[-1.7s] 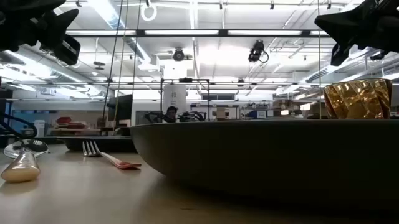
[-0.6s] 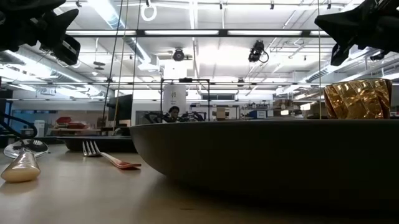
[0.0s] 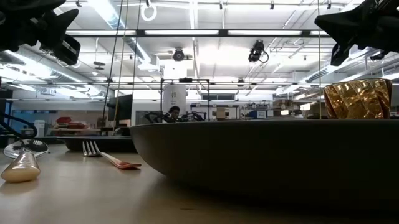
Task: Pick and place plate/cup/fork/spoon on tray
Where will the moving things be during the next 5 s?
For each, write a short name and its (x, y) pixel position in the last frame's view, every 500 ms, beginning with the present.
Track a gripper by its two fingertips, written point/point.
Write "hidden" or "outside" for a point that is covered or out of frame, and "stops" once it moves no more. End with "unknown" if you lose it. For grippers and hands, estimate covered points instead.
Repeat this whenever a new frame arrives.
robot's left gripper: (76, 13)/(64, 1) (76, 13)/(64, 1) (77, 0)/outside outside outside (101, 33)/(100, 30) (98, 18)/(97, 16) stops
robot's right gripper: (316, 20)/(315, 22) (316, 20)/(315, 22) (316, 20)/(315, 22) (314, 19)/(314, 20) (317, 13)/(316, 14) (302, 42)/(302, 44) (294, 58)/(294, 59) (297, 73)/(298, 76) (311, 77)/(308, 82) (329, 86)/(324, 90) (343, 89)/(336, 92)

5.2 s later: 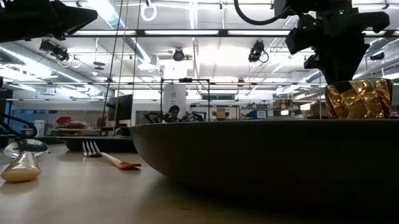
gold textured cup: (358, 118) (360, 118) (360, 116) (325, 94) (266, 98) (247, 118) (246, 122) stops
robot's left gripper: (97, 16)/(97, 13) (97, 16)/(97, 13) (97, 16)/(97, 14) (98, 18)/(98, 16) (99, 22)/(99, 20) (101, 26)/(101, 24) (101, 27)/(101, 24) (101, 27)/(101, 24) (104, 44)/(104, 41) (104, 57)/(104, 52) (98, 47)/(93, 40)
robot's right gripper: (345, 93)/(337, 96) (342, 101)/(339, 102) (343, 99)/(342, 99) (316, 81)/(316, 81) (263, 85)/(263, 85) (245, 106)/(245, 106) (244, 111)/(244, 112) (238, 95)/(239, 96) (209, 75)/(208, 78) (207, 58)/(206, 63) (213, 72)/(213, 77)

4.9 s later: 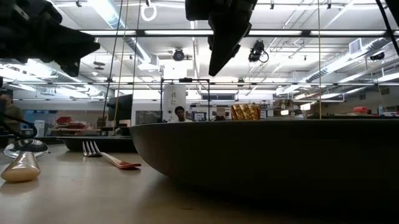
dark round plate: (293, 161) (293, 161) (293, 161) (293, 161) (295, 159) (297, 158) (290, 146) (237, 100) (184, 105) (191, 118) (199, 126)
robot's right gripper: (213, 69)/(212, 75) (230, 88)/(232, 92) (272, 89)/(277, 94) (311, 105)/(319, 111) (339, 133)/(347, 137) (346, 147)/(352, 150) (344, 150)/(345, 150) (286, 126)/(287, 127) (251, 124)/(251, 124) (251, 126)/(252, 127) (261, 131)/(261, 131)

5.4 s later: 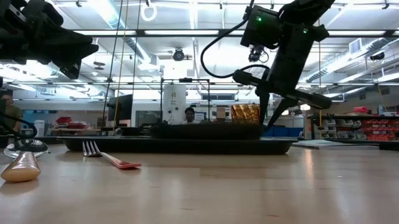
dark round plate: (206, 132) (207, 138) (207, 138) (219, 138) stops
robot's left gripper: (96, 50)/(91, 43) (97, 49)/(91, 43) (100, 45)/(95, 38) (100, 36)/(96, 29) (96, 30)/(89, 25) (102, 42)/(99, 34) (102, 44)/(99, 35) (100, 40)/(95, 33) (96, 49)/(89, 42) stops
robot's right gripper: (259, 130)/(265, 132) (266, 114)/(274, 117) (249, 129)/(256, 131) (262, 133)/(269, 134) (237, 109)/(242, 111) (197, 65)/(199, 65) (186, 45)/(188, 47) (149, 44)/(152, 47) (125, 39)/(130, 44) (101, 59)/(110, 66) (59, 96)/(73, 100)

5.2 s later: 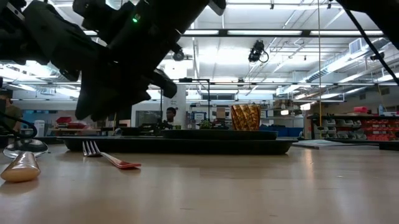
metal fork: (110, 157) (110, 157) (112, 157) (115, 157) (118, 156) (119, 153) (118, 143) (117, 123) (118, 108) (128, 105) (133, 108)
robot's left gripper: (95, 50)/(89, 43) (95, 52)/(89, 44) (95, 52)/(89, 44) (95, 52)/(89, 45) (95, 52)/(89, 45) (95, 52)/(89, 45) (95, 52)/(89, 45) (95, 53)/(89, 45) (95, 52)/(90, 45) (98, 54)/(93, 47) (104, 64)/(104, 60)
robot's right gripper: (80, 117)/(93, 118) (86, 131)/(109, 130) (92, 154)/(114, 150) (98, 157)/(114, 154) (103, 158)/(111, 157) (104, 158)/(107, 158) (103, 139)/(106, 139) (103, 126)/(105, 127) (103, 107)/(105, 107) (124, 101)/(125, 101) (131, 103)/(133, 104)

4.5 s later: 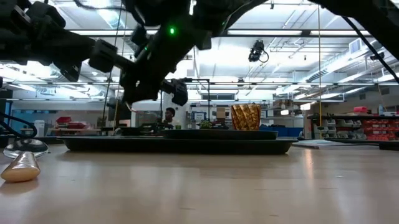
metal fork: (128, 105) (133, 108) (142, 117) (146, 121) (150, 125) (155, 128) hidden hidden hidden hidden hidden
robot's left gripper: (98, 54)/(93, 47) (104, 64)/(104, 60) (103, 67)/(104, 63) (103, 67)/(104, 63) (103, 67)/(104, 63) (103, 67)/(104, 63) (103, 67)/(104, 63) (104, 65)/(104, 61) (106, 78)/(106, 74) (98, 95)/(98, 91) (101, 109)/(103, 107)
robot's right gripper: (124, 101)/(125, 101) (131, 103)/(133, 104) (141, 116)/(143, 117) (150, 123)/(151, 124) (151, 125)/(153, 126) (154, 126)/(155, 126) (152, 125)/(156, 128) (136, 119)/(142, 122) (142, 115)/(147, 117) (145, 114)/(148, 114) (146, 106)/(149, 106)

